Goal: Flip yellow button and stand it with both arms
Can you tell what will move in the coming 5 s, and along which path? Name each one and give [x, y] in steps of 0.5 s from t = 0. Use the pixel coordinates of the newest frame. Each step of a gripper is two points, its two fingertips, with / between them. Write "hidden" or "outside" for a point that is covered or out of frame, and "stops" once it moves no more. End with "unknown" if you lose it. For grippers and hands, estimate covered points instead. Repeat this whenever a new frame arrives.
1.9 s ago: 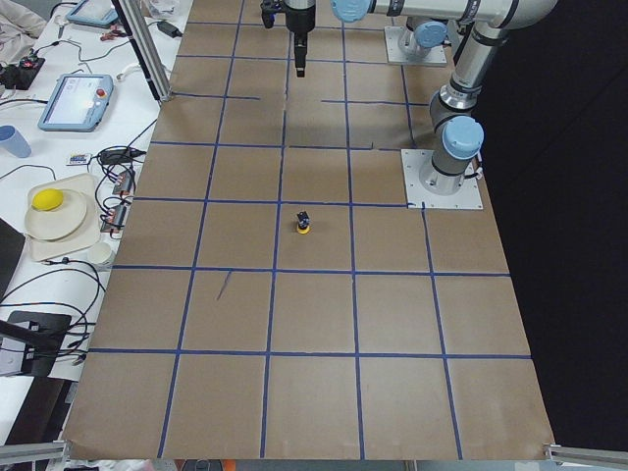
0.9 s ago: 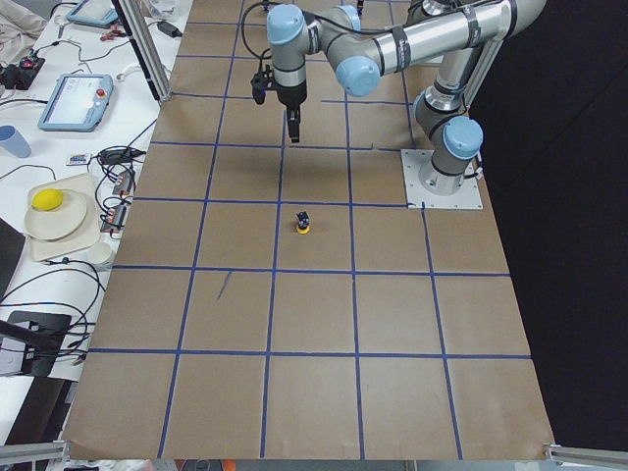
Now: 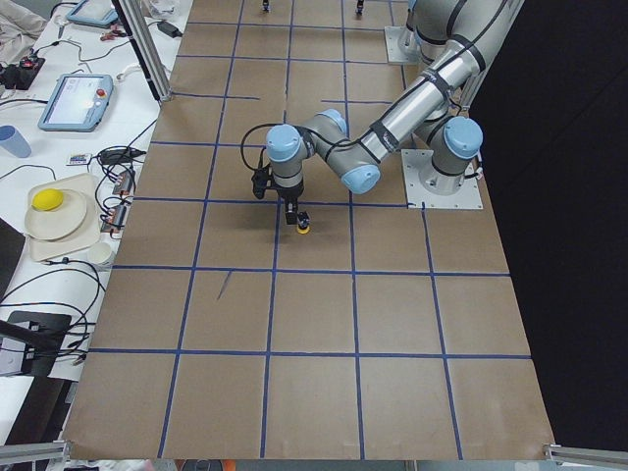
yellow push button with black body: [303, 223] [303, 223] [303, 223] [303, 223] [303, 219] [301, 205] [300, 191] [299, 183] hidden hidden hidden
robot's left gripper: [294, 223]/[295, 199] [299, 229]/[296, 207] [303, 233]/[299, 211] [304, 230]/[301, 215] [303, 230]/[300, 214] [302, 228]/[300, 216] [298, 215]/[296, 204] [298, 162]/[297, 150] [304, 87]/[303, 74] [315, 20]/[314, 5] outside

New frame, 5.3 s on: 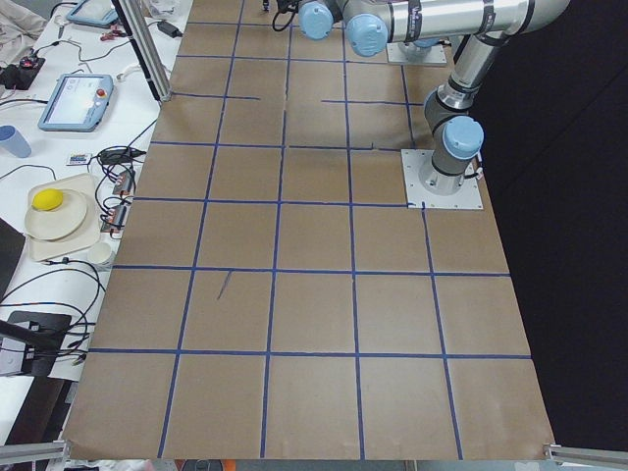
robot's left gripper: outside outside outside outside outside outside outside outside [303, 15]/outside [297, 46]/[293, 16] [293, 71]/[291, 48]

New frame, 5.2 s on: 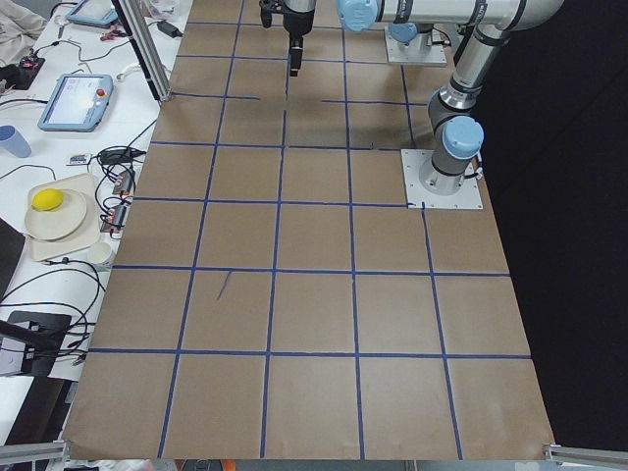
robot's left gripper: [293, 77]/[292, 56] [301, 76]/[300, 56] [298, 74]/[298, 55] [298, 68]/[298, 49] [296, 65]/[295, 44] [294, 61]/[296, 40] stops
robot's right gripper: outside outside outside outside [310, 0]/outside [312, 4]/[304, 2] [318, 8]/[308, 6] [323, 1]/outside outside outside outside

